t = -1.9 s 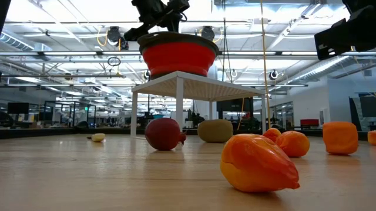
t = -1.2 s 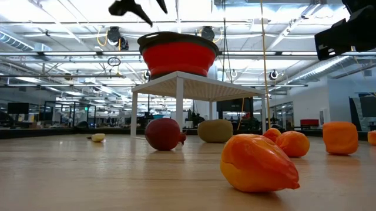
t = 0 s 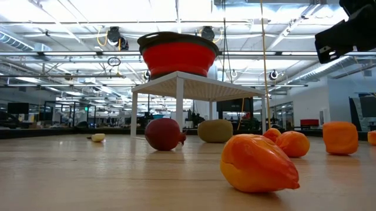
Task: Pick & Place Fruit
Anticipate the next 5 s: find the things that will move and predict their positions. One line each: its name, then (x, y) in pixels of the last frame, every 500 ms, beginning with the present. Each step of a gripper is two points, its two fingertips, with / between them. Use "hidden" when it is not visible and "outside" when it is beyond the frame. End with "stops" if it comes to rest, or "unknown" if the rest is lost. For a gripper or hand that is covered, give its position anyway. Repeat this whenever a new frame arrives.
robot's left gripper: outside outside (136, 0)/outside (117, 8)/(117, 7) (102, 8)/(102, 7) (87, 10)/(86, 9) (81, 4)/(80, 3) (82, 5)/(81, 3) (82, 5)/(81, 3) (82, 5)/(81, 3) (82, 1)/(82, 0)
robot's right gripper: (317, 39)/(316, 39) (312, 33)/(312, 33) (310, 39)/(310, 39) (315, 54)/(315, 54) (330, 70)/(330, 70) (369, 89)/(369, 89) (368, 89)/(368, 89) outside (370, 105)/outside (368, 115)/outside (363, 130)/outside

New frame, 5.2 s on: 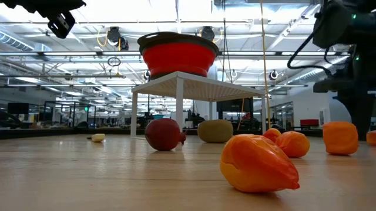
small orange fruit piece: (373, 138) hidden hidden (258, 70) hidden hidden hidden hidden hidden hidden hidden
robot's left gripper: (83, 1)/outside outside outside outside outside outside outside (83, 0)/outside outside outside outside
robot's right gripper: (364, 134)/outside (369, 146)/outside (340, 139)/(350, 142) (262, 87)/(267, 94) outside outside outside outside outside outside outside

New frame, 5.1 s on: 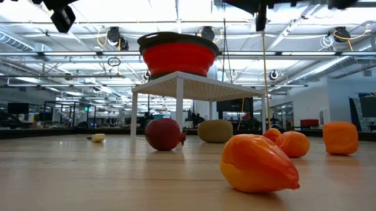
small orange fruit piece: hidden hidden hidden hidden hidden hidden (202, 1) (196, 1) (196, 1) (196, 1) (195, 5)
robot's left gripper: outside outside outside outside outside outside outside (194, 3)/outside (193, 6)/outside (199, 2)/outside (198, 3)/outside
robot's right gripper: outside outside outside outside (198, 2)/(200, 1) (203, 6)/(205, 4) (200, 6)/(202, 3) (195, 3)/outside (195, 3)/outside (196, 5)/(197, 2) (197, 10)/(201, 5)

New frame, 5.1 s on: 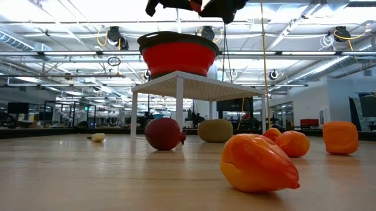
small orange fruit piece: (195, 5) (187, 22) hidden hidden hidden hidden hidden hidden hidden hidden hidden
robot's left gripper: (196, 6)/(200, 1) (189, 22)/(193, 19) (174, 34)/(178, 30) (168, 44)/(172, 40) (165, 47)/(169, 43) (165, 48)/(168, 45) (163, 50)/(169, 45) (164, 29)/(170, 21) outside outside outside
robot's right gripper: (200, 13)/(205, 8) (212, 22)/(215, 17) (220, 23)/(221, 23) (239, 23)/(239, 23) (244, 27)/(244, 27) (244, 27)/(244, 27) (244, 27)/(244, 27) (244, 27)/(244, 27) (242, 25)/(242, 25) (266, 11)/(266, 11) (346, 12)/(346, 12)

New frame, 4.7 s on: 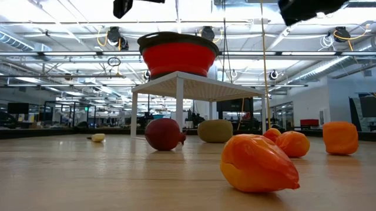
robot's left gripper: (165, 0)/(165, 0) outside (142, 6)/(142, 6) (123, 6)/(123, 6) (117, 8)/(117, 8) (117, 9)/(117, 8) (118, 9)/(117, 8) (118, 9)/(117, 7) (118, 6)/(118, 4) (118, 5)/(118, 4) (117, 2)/(117, 2)
robot's right gripper: (282, 15)/(282, 15) outside outside outside outside outside outside outside outside outside outside

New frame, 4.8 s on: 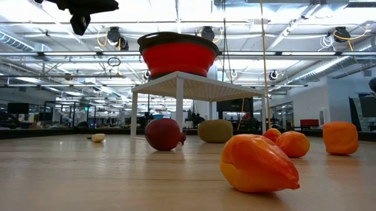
robot's left gripper: (118, 5)/(118, 4) outside outside outside outside outside outside outside outside outside outside
robot's right gripper: outside outside/(287, 26) outside/(248, 6) outside/(250, 17) outside/(248, 13) outside/(247, 3) outside outside outside outside outside/(246, 1)

